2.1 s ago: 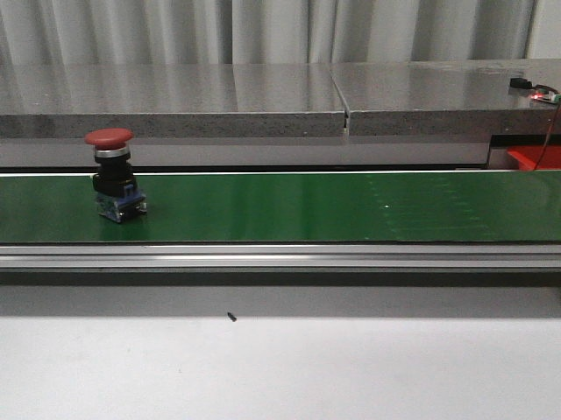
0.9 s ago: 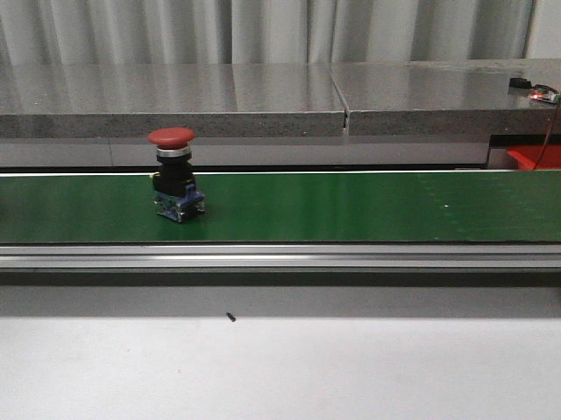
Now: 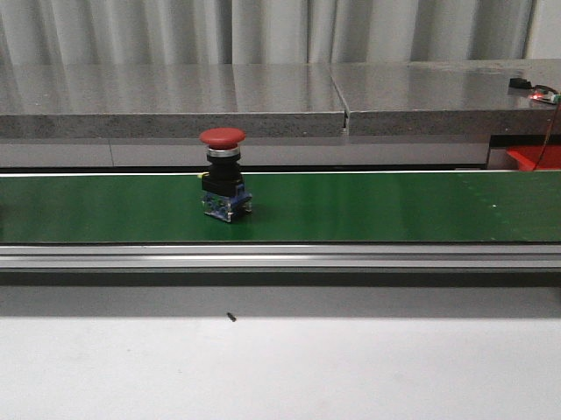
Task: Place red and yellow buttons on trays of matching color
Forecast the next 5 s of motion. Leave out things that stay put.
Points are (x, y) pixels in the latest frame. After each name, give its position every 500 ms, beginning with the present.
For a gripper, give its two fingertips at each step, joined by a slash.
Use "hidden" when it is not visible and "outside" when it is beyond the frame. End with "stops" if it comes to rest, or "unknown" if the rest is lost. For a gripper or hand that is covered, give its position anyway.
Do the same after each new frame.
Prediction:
red push button: (226, 175) (254, 175) (282, 174) (309, 174) (335, 174) (361, 174) (387, 173) (404, 171) (474, 56) hidden hidden
red push button: hidden (3, 180) (18, 174) (41, 174) (65, 174) (90, 174) (116, 173) (144, 173) (172, 173) (201, 173) (230, 173)
robot's right gripper: outside outside outside outside (426, 90)/(478, 90) (392, 129)/(440, 125) (370, 148)/(415, 142) (382, 149)/(409, 146) (460, 32)/(488, 34) outside outside

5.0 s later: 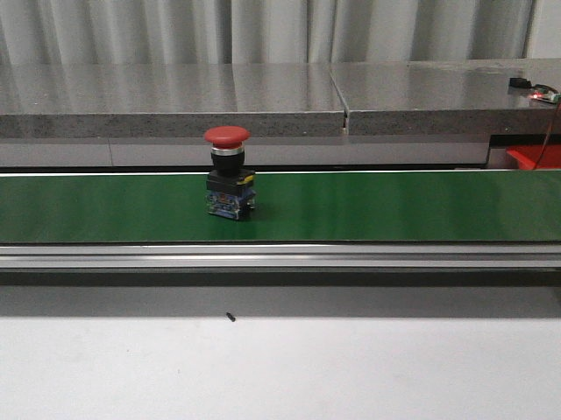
red push button: (230, 173) (256, 172) (281, 172) (307, 172) (337, 171) (366, 171) (394, 171) (425, 155) (498, 86) hidden hidden
robot's right gripper: outside outside outside outside outside (493, 100)/(534, 98) (398, 142)/(435, 133) (391, 143)/(418, 139) (465, 42)/(494, 46) outside outside

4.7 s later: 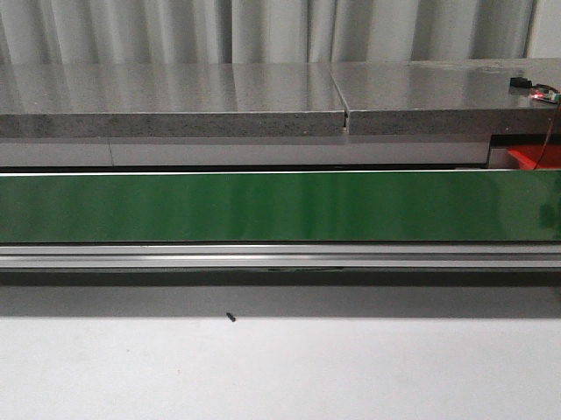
robot's right gripper: outside outside (559, 118)/outside outside outside outside stops

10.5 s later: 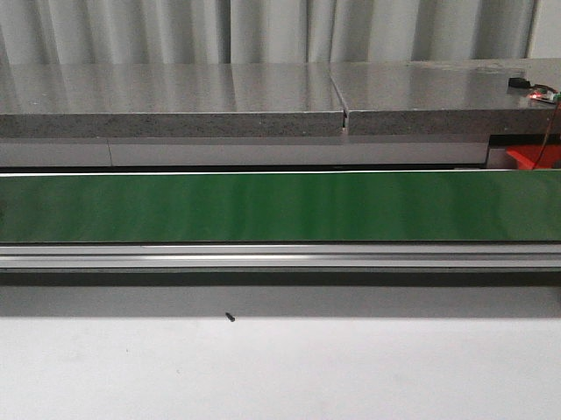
yellow push button: hidden hidden (17, 170) (43, 170) (70, 170) (96, 170) (122, 170) (146, 169) (170, 169) (194, 169) (219, 169)

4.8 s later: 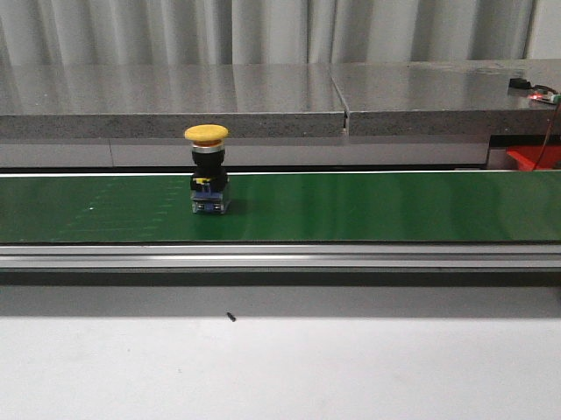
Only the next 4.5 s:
yellow push button: (209, 169) (235, 169) (260, 169) (287, 169) (314, 168) (339, 168) (386, 146) (451, 102) hidden hidden
yellow push button: hidden hidden (1, 180) (11, 172) (32, 171) (54, 171) (77, 171) (101, 171) (127, 171) (153, 170)
robot's right gripper: outside outside outside outside (415, 98)/(464, 102) (338, 135)/(381, 133) (343, 154)/(368, 151) (493, 50)/(523, 54) outside outside

